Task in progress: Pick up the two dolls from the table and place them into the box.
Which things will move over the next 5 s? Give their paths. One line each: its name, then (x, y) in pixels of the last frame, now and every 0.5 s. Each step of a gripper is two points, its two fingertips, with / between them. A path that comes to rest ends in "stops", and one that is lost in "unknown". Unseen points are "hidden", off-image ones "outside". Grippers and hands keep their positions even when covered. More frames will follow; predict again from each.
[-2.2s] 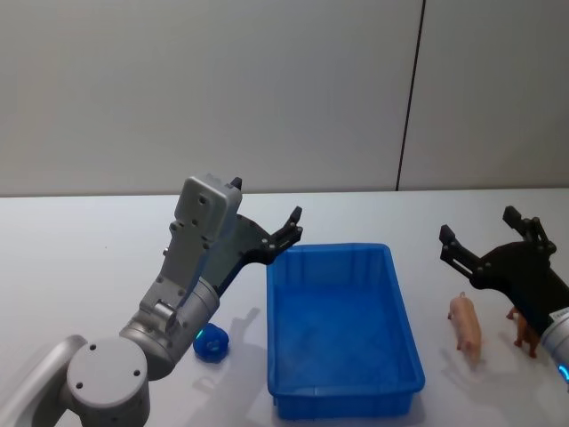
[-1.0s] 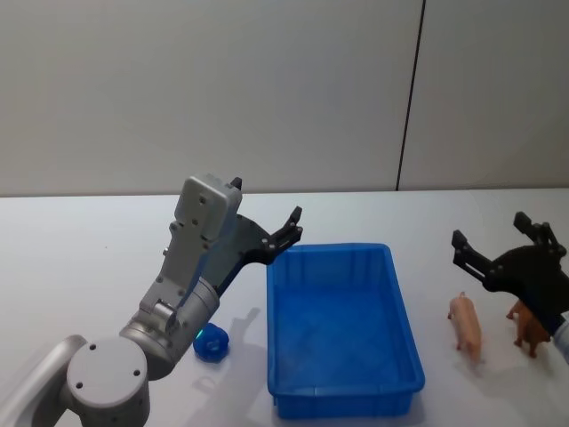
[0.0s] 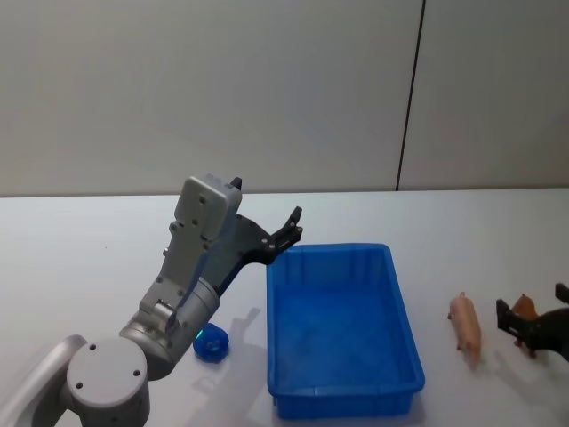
brown toy lion: (530, 325) (530, 325) (530, 323) (523, 304) (499, 254) (442, 230) (365, 295) (325, 355) (318, 367) stops
robot's right gripper: (500, 307)/(555, 291) (501, 336)/(555, 320) (509, 342)/(545, 332) (513, 323)/(536, 316) (488, 274)/(511, 264) (429, 251)/(450, 238) (355, 271)/(376, 254) (334, 288)/(375, 256) (378, 292)/(424, 262) (427, 306)/(475, 281) (446, 328)/(495, 307)

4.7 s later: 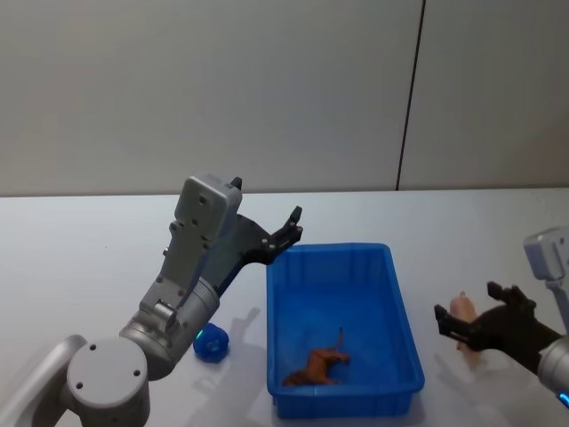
pink toy pig: (466, 326) (466, 326) (462, 310) (458, 293) (452, 269) (407, 250) (343, 300) (322, 312) (314, 317) stops
robot's left gripper: (239, 180)/(295, 208) (239, 180)/(295, 208) (239, 180)/(295, 208) (239, 180)/(295, 208) (239, 180)/(295, 208) (239, 180)/(295, 208) (239, 180)/(295, 208) (239, 180)/(295, 208) (239, 180)/(295, 208) (226, 192)/(283, 220) (194, 233)/(251, 259)
robot's right gripper: (438, 314)/(487, 290) (445, 335)/(493, 314) (444, 342)/(483, 325) (453, 331)/(471, 323) (448, 287)/(466, 278) (407, 254)/(424, 243) (343, 273)/(372, 247) (354, 280)/(398, 243) (399, 288)/(443, 254) (413, 292)/(458, 259) (418, 293)/(462, 260)

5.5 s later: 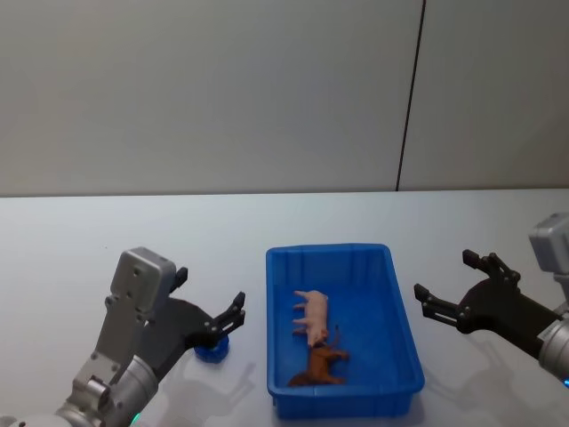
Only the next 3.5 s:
round blue toy: (211, 342) (211, 342) (211, 342) (211, 342) (225, 308) (242, 264) (279, 280) (296, 302)
robot's left gripper: (185, 269)/(239, 294) (191, 290)/(242, 314) (193, 308)/(241, 330) (200, 320)/(234, 337) (209, 317)/(224, 324) (229, 259)/(240, 265) (286, 201)/(300, 209) (301, 176)/(338, 199)

